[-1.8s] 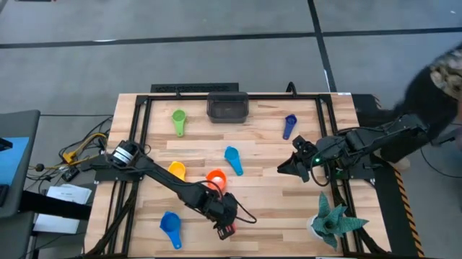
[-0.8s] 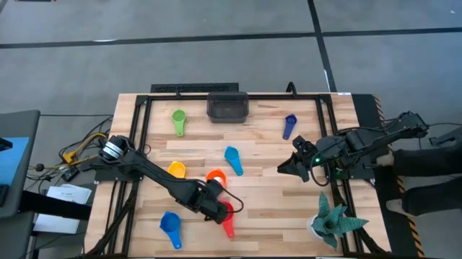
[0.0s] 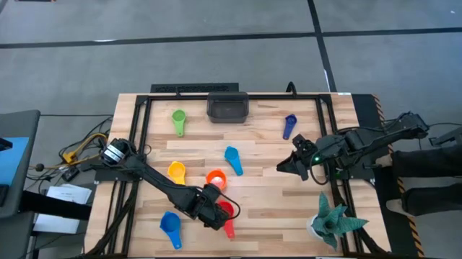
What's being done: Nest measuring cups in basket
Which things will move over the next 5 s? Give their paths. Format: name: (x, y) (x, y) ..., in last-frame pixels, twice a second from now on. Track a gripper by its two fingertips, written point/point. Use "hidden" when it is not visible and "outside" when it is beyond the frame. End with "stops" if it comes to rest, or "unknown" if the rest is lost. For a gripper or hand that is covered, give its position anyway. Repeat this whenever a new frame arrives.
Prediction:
red measuring cup: (226, 217) (226, 217) (224, 217) (223, 216) (218, 199) (215, 188) stops
robot's left gripper: (213, 205)/(218, 209) (214, 208)/(219, 211) (216, 211)/(217, 212) (218, 212)/(218, 212) (214, 195)/(214, 195) (203, 171)/(203, 171) (206, 166)/(206, 166) (212, 172)/(212, 172) (212, 175)/(212, 176) (211, 175)/(213, 177) (211, 170)/(213, 171)
robot's right gripper: (276, 169)/(277, 166) (276, 168)/(276, 165) (276, 168)/(276, 165) (276, 168)/(276, 165) (277, 171)/(277, 167) (264, 168)/(264, 164) (257, 160)/(258, 157) stops

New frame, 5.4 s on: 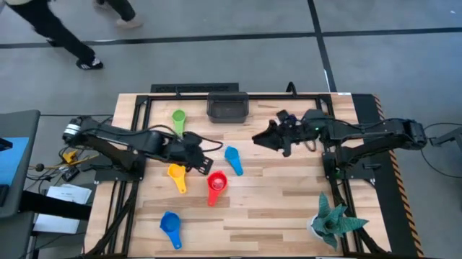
robot's left gripper: (204, 158)/(206, 159) (193, 154)/(195, 156) (175, 167)/(177, 169) (165, 191)/(167, 193) (165, 217)/(168, 218) (164, 220)/(166, 222) (152, 230)/(152, 233) (148, 231)/(148, 234) (152, 247)/(153, 250) (158, 252)/(159, 255) (159, 247)/(160, 250)
robot's right gripper: (253, 141)/(252, 138) (250, 141)/(248, 139) (228, 160)/(229, 158) (224, 159)/(226, 156) (221, 172)/(222, 169) (204, 198)/(205, 193) (181, 213)/(183, 206) (180, 222)/(184, 216) (185, 238)/(189, 231) (186, 241)/(190, 233) (184, 235)/(190, 226)

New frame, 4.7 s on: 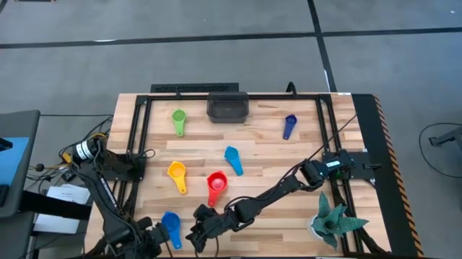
robot's left gripper: (159, 250)/(160, 253) (159, 248)/(160, 251) (156, 249)/(157, 252) (160, 246)/(161, 249) (161, 244)/(163, 247) (161, 249)/(162, 252) (158, 245)/(160, 248) (155, 246)/(157, 249) (154, 247)/(155, 249) (150, 248)/(151, 251) (150, 249)/(152, 252)
robot's right gripper: (185, 238)/(191, 230) (182, 234)/(187, 225) (183, 242)/(188, 234) (179, 241)/(184, 233) (177, 240)/(181, 234) (177, 234)/(180, 230) (181, 230)/(186, 225) (176, 224)/(180, 219) (174, 225)/(176, 218) (186, 231)/(180, 222) (185, 232)/(176, 226)

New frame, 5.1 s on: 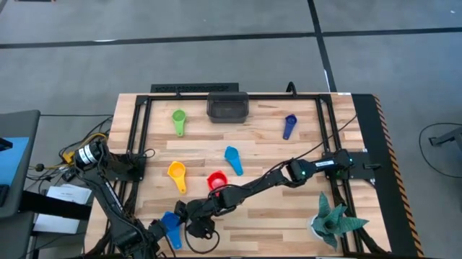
large blue measuring cup: (171, 227) (171, 227) (173, 228) (177, 229) (178, 230) (178, 227) (177, 226) (177, 225) (179, 225) (177, 222) (175, 215)
robot's left gripper: (150, 250)/(152, 252) (150, 250)/(152, 252) (150, 250)/(152, 252) (150, 251)/(152, 254) (150, 251)/(152, 254) (150, 251)/(152, 254) (155, 245)/(157, 247) (156, 236)/(159, 238) (156, 238)/(159, 240) (158, 239)/(160, 241) (160, 235)/(163, 237)
robot's right gripper: (185, 231)/(177, 226) (183, 225)/(175, 220) (187, 226)/(179, 223) (188, 228)/(181, 225) (188, 228)/(182, 226) (186, 226)/(185, 226) (186, 227)/(185, 227) (186, 226)/(186, 226) (188, 227)/(188, 226) (186, 223)/(185, 223) (185, 215)/(184, 215)

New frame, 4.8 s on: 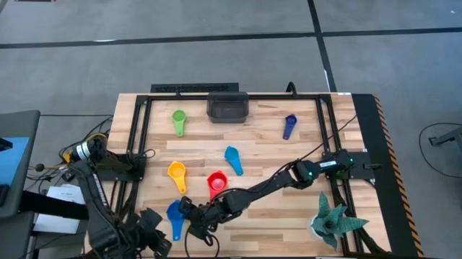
large blue measuring cup: (176, 217) (173, 211) (172, 206) (171, 201) (170, 197) (171, 197) (171, 196) (173, 192) (174, 188) (178, 186) (187, 189)
robot's left gripper: (163, 235)/(165, 237) (161, 236)/(163, 238) (160, 227)/(170, 234) (161, 217)/(171, 225) (165, 217)/(171, 222) (169, 216)/(172, 219) (170, 217)/(170, 218) (172, 214)/(172, 214) (175, 204)/(175, 205) (180, 204)/(180, 204) (188, 208)/(188, 208)
robot's right gripper: (185, 218)/(185, 218) (183, 210)/(183, 210) (182, 204)/(182, 203) (181, 202)/(181, 201) (180, 200)/(180, 200) (180, 200)/(180, 200) (180, 200)/(180, 200) (181, 199)/(179, 196) (189, 194)/(187, 188) (200, 192)/(198, 185) (206, 205)/(205, 198)

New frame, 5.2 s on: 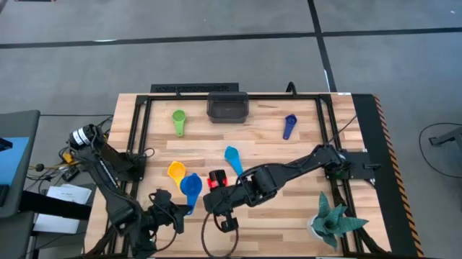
large blue measuring cup: (191, 191) (204, 191) (206, 193) (206, 186) (206, 180) (206, 177) (206, 182) stops
robot's left gripper: (194, 209)/(194, 209) (205, 208)/(205, 208) (205, 211)/(205, 211) (208, 203)/(208, 203) (210, 195)/(210, 195) (211, 192)/(211, 192) (211, 195)/(211, 195) (210, 198)/(210, 198) stops
robot's right gripper: (209, 209)/(208, 202) (208, 215)/(208, 210) (200, 201)/(200, 195) (191, 190)/(190, 186) (200, 160)/(198, 156) (209, 161)/(208, 160) (193, 187)/(192, 186) (190, 191)/(190, 191) (193, 192)/(193, 191) (202, 190)/(202, 189) (214, 177)/(214, 176)

